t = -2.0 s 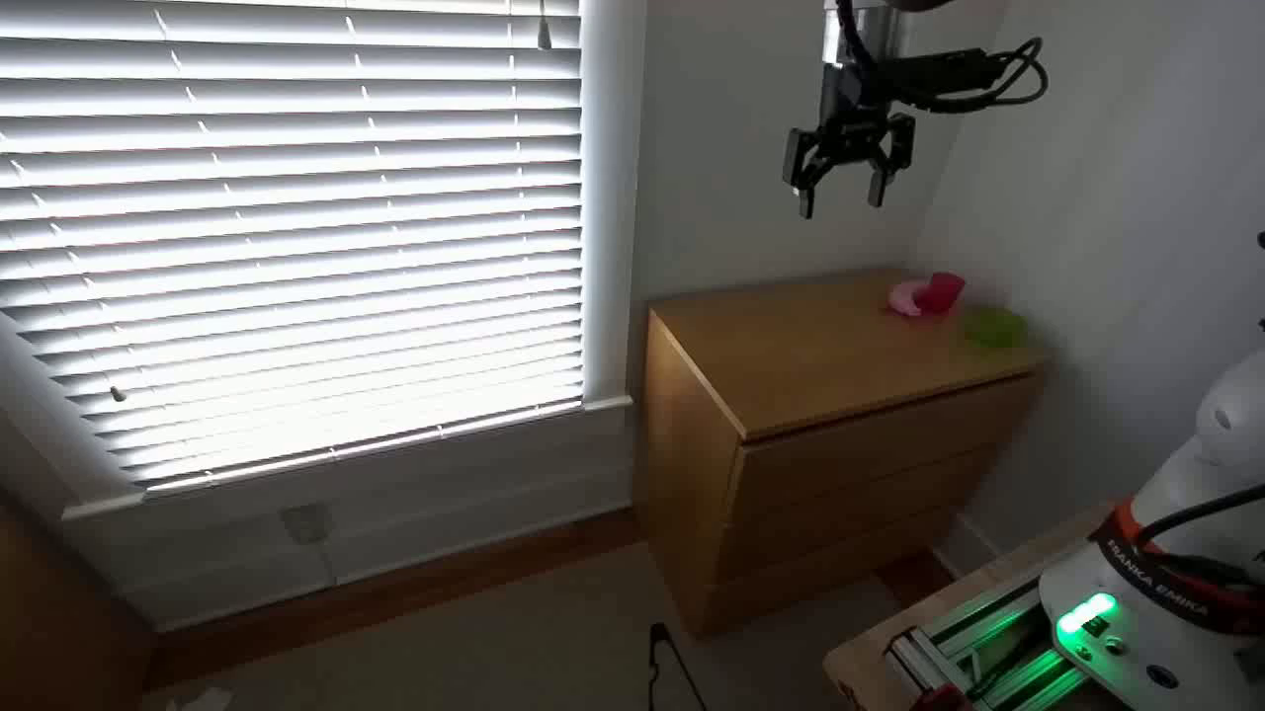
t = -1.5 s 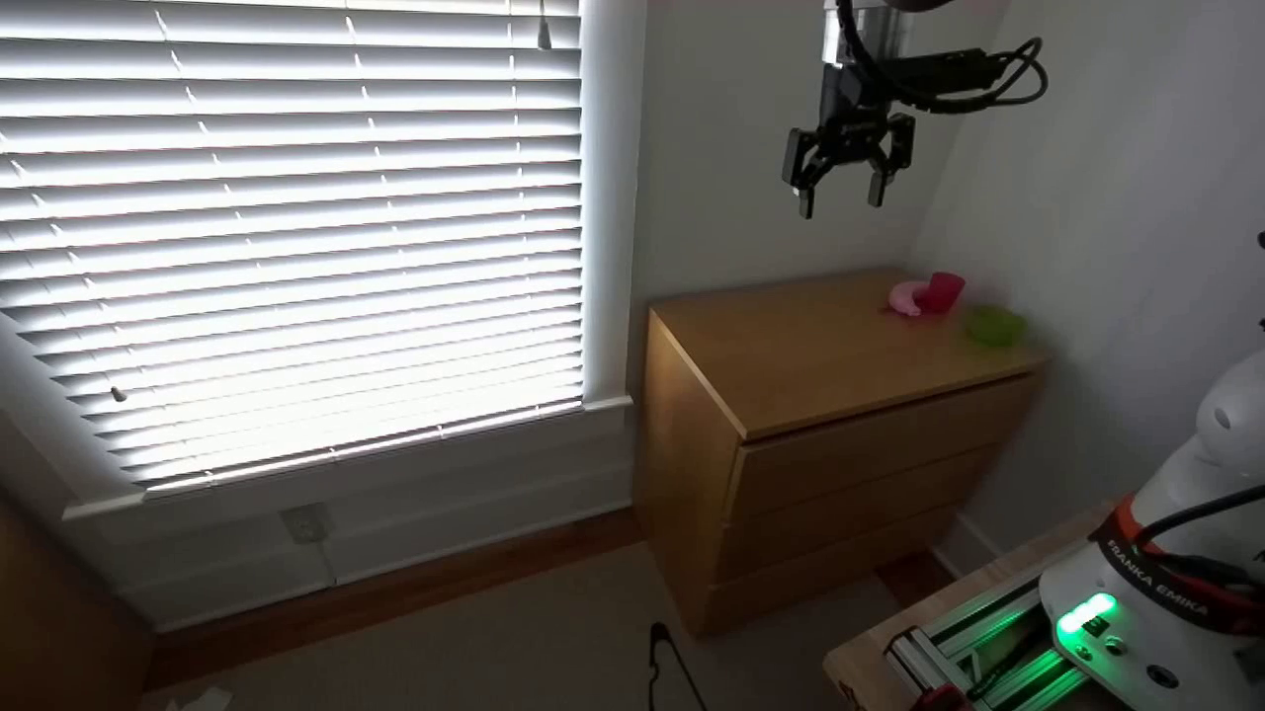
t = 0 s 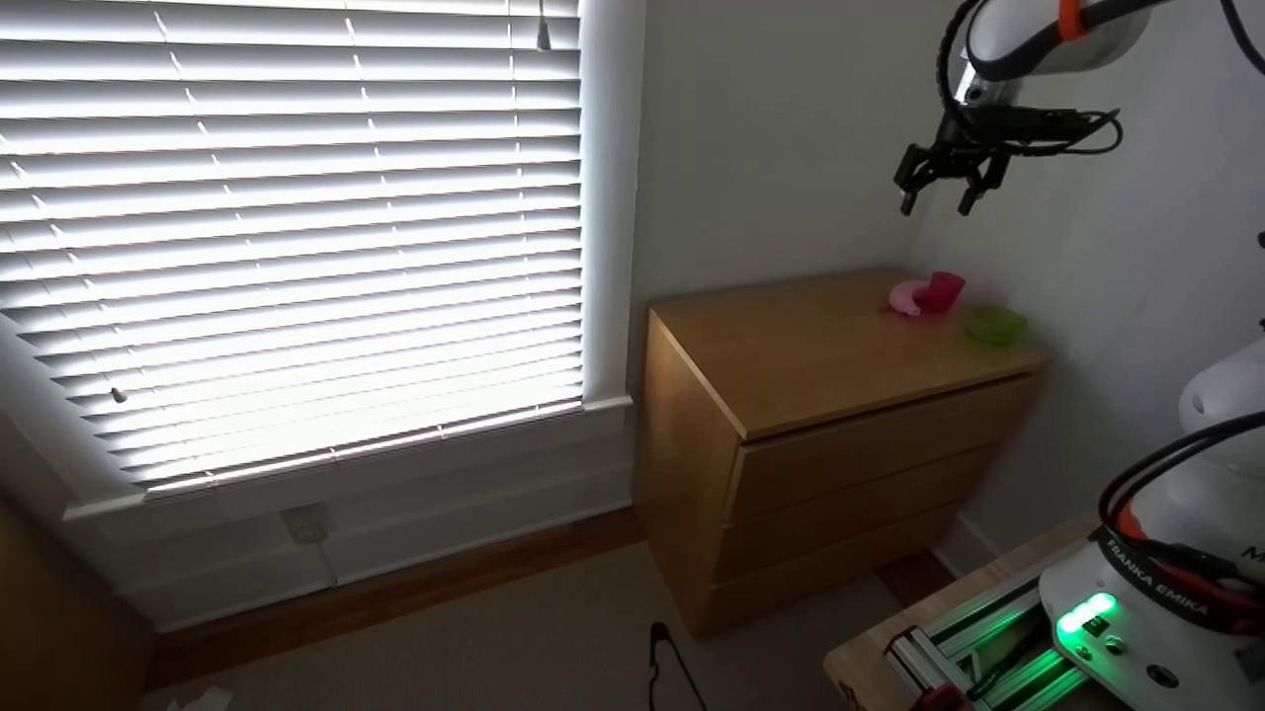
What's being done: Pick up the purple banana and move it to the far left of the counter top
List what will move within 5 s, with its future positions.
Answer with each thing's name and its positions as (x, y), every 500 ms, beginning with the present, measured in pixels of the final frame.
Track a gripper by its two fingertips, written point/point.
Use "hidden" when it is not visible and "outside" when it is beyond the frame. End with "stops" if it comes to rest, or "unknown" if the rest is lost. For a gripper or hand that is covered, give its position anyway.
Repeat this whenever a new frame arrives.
gripper: (962, 213)/(909, 214) (1002, 220)/(951, 218) (1000, 218)/(950, 216) (988, 234)/(944, 233) (973, 257)/(935, 260) (962, 275)/(928, 278) (960, 274)/(927, 277) (953, 288)/(920, 291) (944, 297)/(913, 302) (936, 303)/(906, 307) (923, 306)/(904, 309)

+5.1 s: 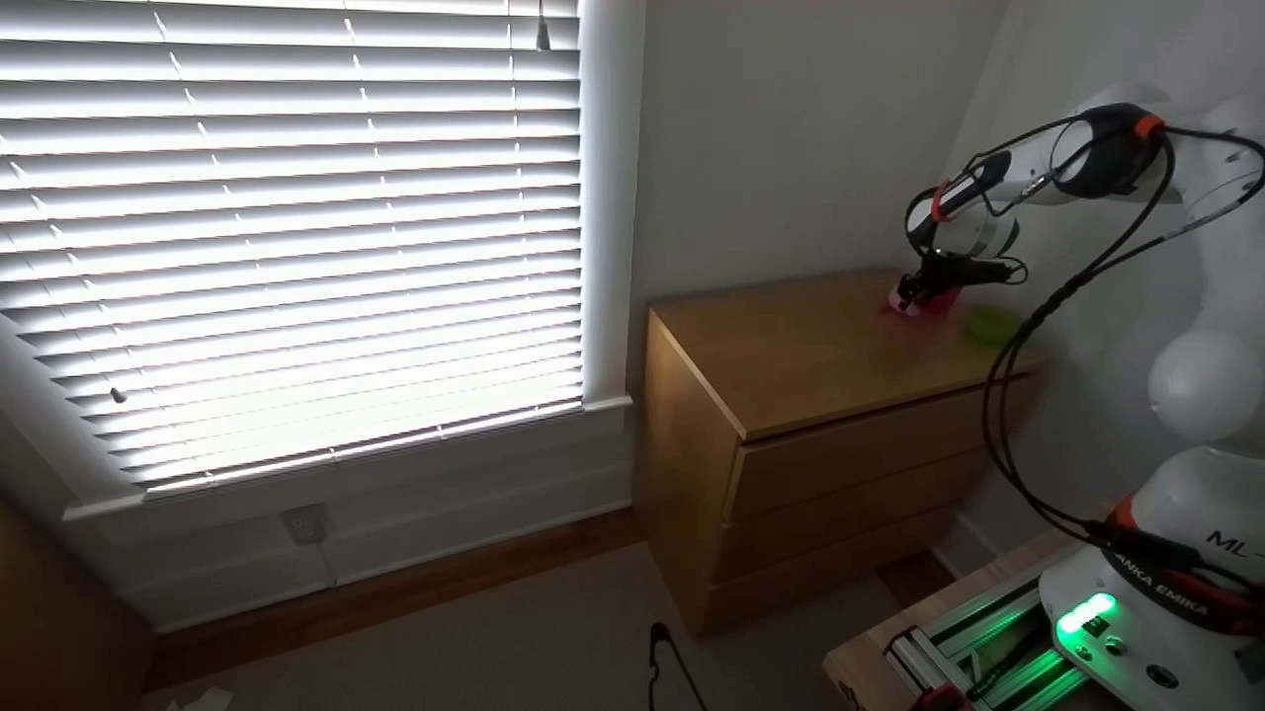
purple toy banana: (905, 300) (905, 300) (905, 300) (903, 300) (886, 284) (868, 268) (847, 255) (810, 273) (776, 304) (763, 308) (761, 308)
gripper: (922, 306)/(903, 309) (919, 308)/(901, 311) (916, 314)/(901, 316) (914, 314)/(904, 315) (914, 303)/(904, 304) (899, 278)/(889, 279) (857, 265)/(849, 268) (832, 287)/(827, 291) (808, 317)/(808, 324) (798, 321)/(799, 329) (798, 321)/(799, 328)

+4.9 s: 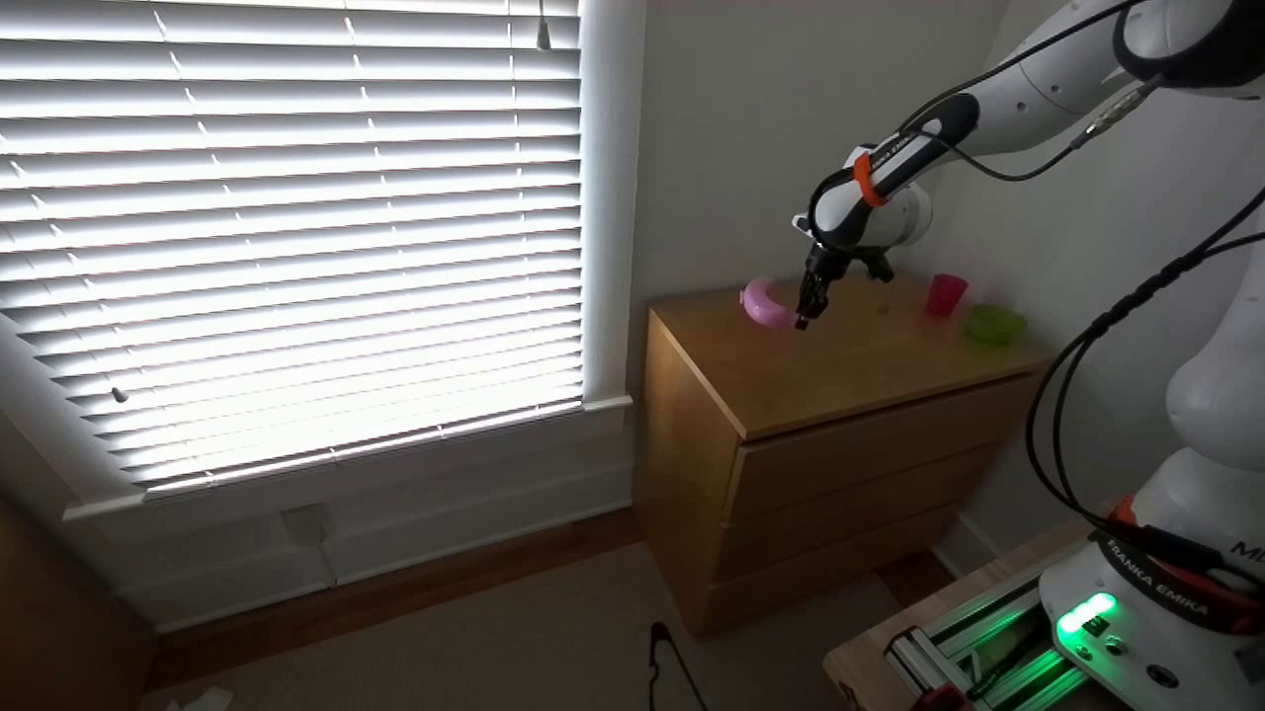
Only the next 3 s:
purple toy banana: (765, 308) (737, 310) (718, 330) (710, 340) stops
gripper: (798, 321)/(800, 329) (772, 320)/(775, 328) (756, 336)/(760, 344) (748, 345)/(753, 353) (745, 340)/(756, 354) (795, 317)/(810, 336) (864, 296)/(866, 314)

